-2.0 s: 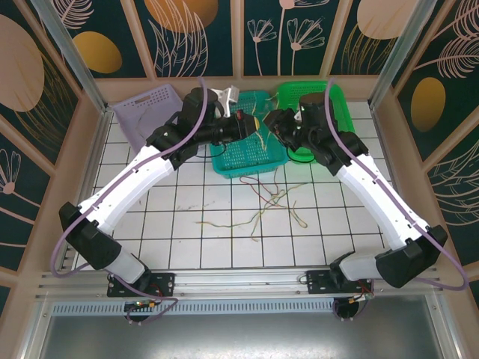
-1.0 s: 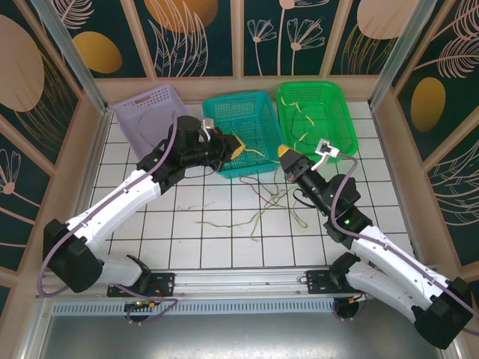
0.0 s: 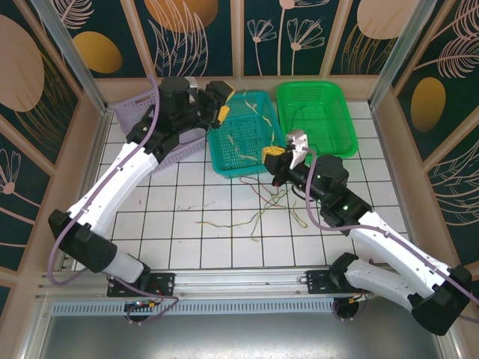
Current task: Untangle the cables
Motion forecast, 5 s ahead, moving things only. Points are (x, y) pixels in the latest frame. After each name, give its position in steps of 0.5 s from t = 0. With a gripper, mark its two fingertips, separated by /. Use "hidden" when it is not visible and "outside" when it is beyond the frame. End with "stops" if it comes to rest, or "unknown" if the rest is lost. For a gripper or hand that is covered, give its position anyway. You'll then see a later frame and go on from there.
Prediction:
twisted yellow-green cable: (258, 135) (248, 141) (240, 140) (233, 130) (229, 122) (226, 118) (225, 119) (211, 138) (221, 132) (230, 126) (234, 123)
robot's left gripper: (227, 107)/(232, 90) (233, 100)/(233, 100) (219, 60)/(219, 60) (230, 45)/(230, 45) (230, 35)/(230, 35) (224, 30)/(224, 30) (220, 30)/(220, 30) (133, 20)/(148, 5) (168, 135)/(171, 117) (209, 158)/(211, 141) (216, 145)/(216, 145)
robot's right gripper: (264, 151)/(264, 150) (254, 160)/(254, 160) (241, 172)/(242, 172) (231, 174)/(232, 173) (224, 169)/(224, 169) (220, 173)/(220, 172) (221, 170)/(221, 170) (225, 180)/(226, 180) (225, 146)/(225, 146) (224, 135)/(225, 135) (228, 136)/(232, 136)

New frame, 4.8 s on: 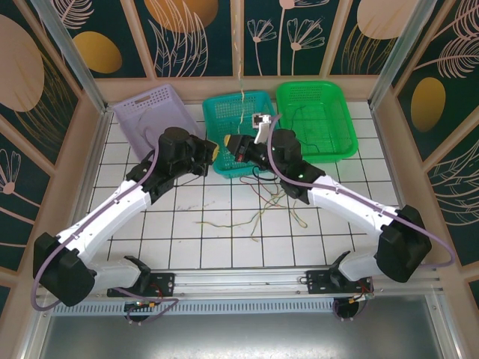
twisted yellow-green cable: (236, 122) (232, 125) (227, 128) (223, 131) (224, 129) (224, 127) (221, 126) (191, 122) (154, 122) (162, 126) (165, 129)
robot's left gripper: (216, 147)/(216, 147) (216, 147)/(216, 147) (207, 137)/(207, 137) (198, 128)/(198, 128) (194, 124)/(195, 124) (173, 130)/(182, 119) (206, 152)/(211, 144) (203, 145)/(203, 145) (141, 119)/(141, 119) (152, 133)/(152, 133) (149, 136)/(155, 132)
robot's right gripper: (226, 138)/(227, 138) (235, 123)/(239, 124) (239, 131)/(240, 131) (232, 160)/(233, 160) (229, 156)/(229, 156) (233, 151)/(233, 151) (220, 146)/(221, 146) (214, 144)/(221, 149) (237, 140)/(248, 143) (249, 148)/(260, 152) (252, 148)/(264, 152)

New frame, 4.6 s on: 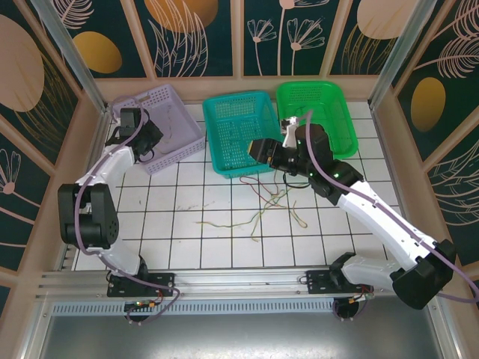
twisted yellow-green cable: (289, 205) (289, 205) (289, 205) (289, 205) (289, 203) (289, 200) (287, 198) (284, 194) (280, 193) (275, 193) (270, 194)
forked yellow-green cable: (242, 218) (242, 218) (242, 218) (242, 218) (242, 218) (242, 217) (240, 217) (236, 216) (235, 213) (234, 210) (234, 206)
robot's left gripper: (154, 135)/(154, 135) (144, 138)/(156, 130) (140, 132)/(153, 124) (228, 173)/(234, 170) (251, 202)/(261, 202) (254, 213)/(265, 217) (249, 210)/(249, 210) (249, 210)/(249, 210) (246, 209)/(246, 210) stops
robot's right gripper: (250, 147)/(262, 151) (252, 148)/(264, 152) (264, 153)/(275, 159) (300, 211)/(304, 220) (298, 224)/(297, 237) (304, 222)/(304, 222) (326, 207)/(326, 209) (296, 213)/(296, 227) (300, 213)/(300, 213) (315, 199)/(314, 205) (286, 197)/(284, 216)

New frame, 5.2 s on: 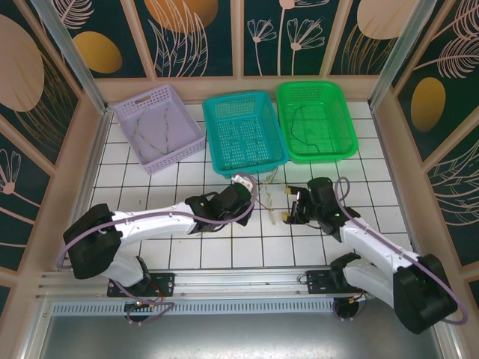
twisted yellow-green cable: (269, 194) (265, 189) (269, 185) (270, 188) (269, 191) (269, 188) (268, 186) (272, 183) (280, 176) (278, 171) (268, 166)
forked yellow-green cable: (234, 206) (235, 206) (240, 203) (243, 202) (243, 202) (242, 201) (235, 199) (225, 198) (226, 207) (223, 211) (218, 212)
robot's left gripper: (248, 204)/(248, 204) (249, 202)/(249, 202) (253, 201)/(253, 201) (258, 194)/(258, 194) (258, 190)/(258, 190) (258, 191)/(258, 191) (257, 190)/(257, 190) (247, 188)/(247, 188) (242, 207)/(242, 207) (236, 190)/(252, 201) (231, 135)/(250, 134)
robot's right gripper: (286, 193)/(284, 212) (288, 169)/(286, 186) (289, 170)/(292, 179) (283, 187)/(292, 190) (267, 199)/(279, 194) (261, 196)/(273, 190) (263, 185)/(263, 185) (283, 184)/(283, 184) (302, 164)/(302, 164) (292, 161)/(292, 161) (272, 158)/(272, 158)

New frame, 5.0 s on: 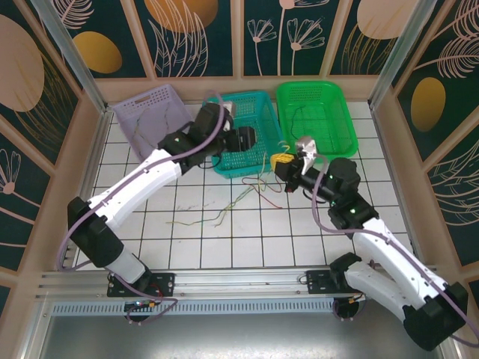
twisted yellow-green cable: (269, 166) (250, 172) (248, 173) (248, 170) (246, 168) (244, 165) (250, 159) (259, 150) (267, 141) (267, 132) (257, 134)
robot's left gripper: (231, 136)/(251, 135) (244, 144)/(259, 136) (252, 149)/(259, 144) (243, 125)/(243, 125) (239, 116)/(239, 116) (212, 99)/(226, 91) (216, 149)/(227, 140) (236, 162)/(241, 159) (226, 168)/(226, 168) (221, 166)/(223, 162) (211, 131)/(222, 126)
robot's right gripper: (273, 158)/(273, 158) (249, 165)/(249, 164) (246, 168)/(246, 168) (247, 169)/(247, 169) (233, 170)/(234, 170) (235, 179)/(235, 179) (245, 159)/(246, 159) (245, 149)/(245, 148) (274, 138)/(274, 138) (274, 128)/(274, 128) (263, 124)/(263, 124)

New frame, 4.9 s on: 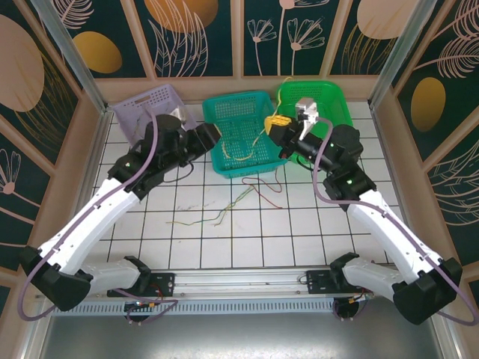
twisted yellow-green cable: (261, 129) (245, 150) (241, 151) (223, 140) (185, 114) (171, 121) (173, 128) stops
robot's left gripper: (206, 140)/(217, 132) (239, 130)/(248, 128) (245, 132)/(246, 132) (240, 138)/(240, 138) (192, 95)/(192, 95) (163, 83)/(163, 83) (163, 116)/(178, 113) (157, 96)/(172, 88) (203, 193)/(213, 189) (217, 214)/(229, 212) (218, 212)/(233, 214)
robot's right gripper: (267, 120)/(267, 120) (246, 144)/(247, 143) (237, 146)/(237, 146) (236, 152)/(236, 151) (245, 147)/(252, 138) (251, 151)/(258, 146) (255, 154)/(262, 149) (267, 152)/(276, 150) (282, 188)/(287, 193) (279, 192)/(281, 201) (273, 187)/(273, 195)

